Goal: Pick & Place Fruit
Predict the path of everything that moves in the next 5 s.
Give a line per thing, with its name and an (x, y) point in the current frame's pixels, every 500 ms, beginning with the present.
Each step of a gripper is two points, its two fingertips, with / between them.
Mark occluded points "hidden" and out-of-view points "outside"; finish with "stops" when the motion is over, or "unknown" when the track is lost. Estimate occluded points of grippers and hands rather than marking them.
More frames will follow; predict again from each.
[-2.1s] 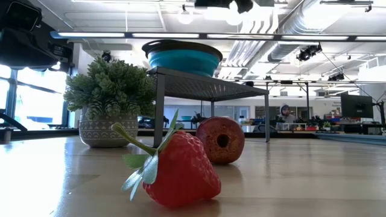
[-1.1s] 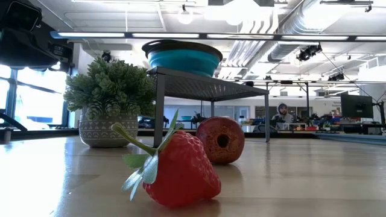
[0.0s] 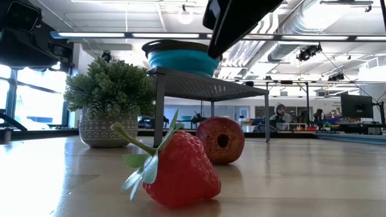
dark red pomegranate: (220, 140) (220, 140) (220, 140) (220, 140) (217, 140) (216, 140) (215, 130) (211, 100) hidden (197, 1) hidden
robot's right gripper: (216, 54)/(211, 61) (209, 54)/(201, 65) (194, 82)/(182, 96) (216, 139)/(198, 138) (223, 162)/(205, 154) (218, 160)/(203, 153) (217, 159)/(204, 153) (189, 50)/(186, 66) outside (188, 12)/(194, 19) (195, 49)/(201, 52)

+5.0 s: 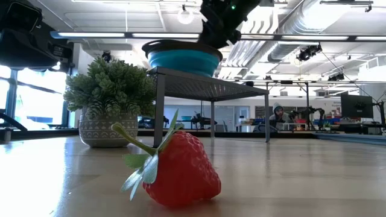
robot's right gripper: (195, 49)/(201, 52) (200, 56)/(208, 58) (198, 28)/(206, 33) outside outside outside outside/(119, 3) (93, 43)/(116, 86) (94, 116)/(119, 126) (100, 155)/(123, 150) (108, 155)/(120, 152)

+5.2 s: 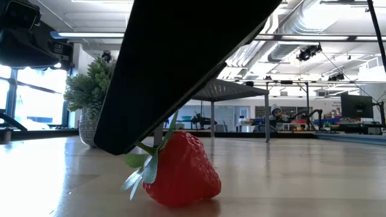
red strawberry with green stem: (176, 168) (152, 85) (127, 2) hidden (166, 12) (174, 37) hidden hidden hidden hidden hidden
robot's left gripper: (56, 62)/(56, 62) (56, 62)/(56, 62) (56, 63)/(56, 63) (57, 63)/(56, 63) (56, 63)/(56, 63) (56, 63)/(56, 63) (56, 63)/(56, 63) (57, 62)/(56, 62) (57, 60)/(57, 60) (58, 58)/(58, 58) (60, 56)/(60, 55)
robot's right gripper: (111, 155)/(119, 154) (115, 154)/(116, 154) (108, 1)/(108, 1) outside (164, 7)/(164, 7) (171, 38)/(171, 38) (173, 46)/(174, 47) (179, 25)/(180, 27) (194, 29)/(194, 29) (192, 35)/(192, 35) (210, 34)/(210, 34)

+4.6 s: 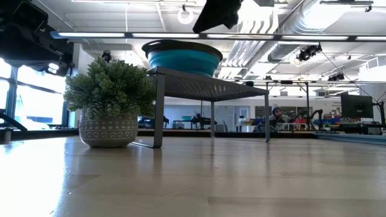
robot's left gripper: (58, 58)/(58, 58) (65, 48)/(64, 48) (74, 36)/(74, 36) (78, 32)/(78, 32) (80, 34)/(80, 34) (80, 35)/(80, 35) (79, 39)/(79, 39) (79, 39)/(79, 39) (79, 39)/(79, 38) (78, 42)/(78, 42) (77, 49)/(77, 49)
robot's right gripper: (194, 33)/(194, 33) (215, 30)/(215, 30) (249, 21)/(249, 21) (275, 22)/(275, 22) (294, 25)/(294, 25) (307, 17)/(307, 17) (318, 16)/(318, 16) (311, 29)/(311, 29) (305, 48)/(305, 48) stops

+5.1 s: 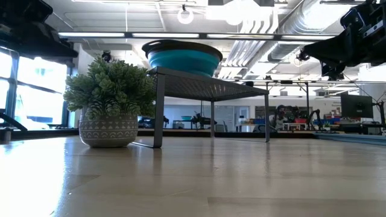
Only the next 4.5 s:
robot's left gripper: (78, 52)/(78, 52) (62, 44)/(62, 44) (62, 57)/(62, 57) (61, 59)/(61, 59) stops

